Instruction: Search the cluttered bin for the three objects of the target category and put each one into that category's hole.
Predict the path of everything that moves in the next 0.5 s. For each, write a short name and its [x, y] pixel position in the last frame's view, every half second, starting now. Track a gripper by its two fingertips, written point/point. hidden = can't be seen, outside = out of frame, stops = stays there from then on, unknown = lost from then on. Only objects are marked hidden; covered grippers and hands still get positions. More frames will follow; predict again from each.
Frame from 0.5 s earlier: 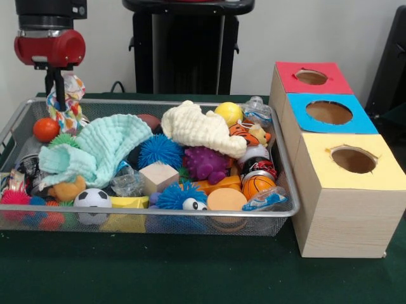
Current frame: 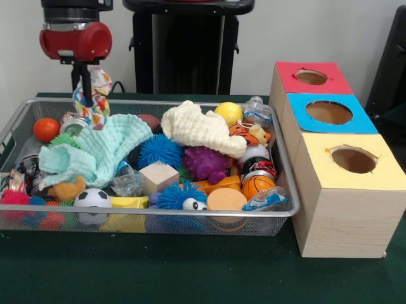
multicolored patterned cloth: [93, 99] [138, 99]
gripper: [81, 106]/[81, 106] [123, 107]/[123, 107]

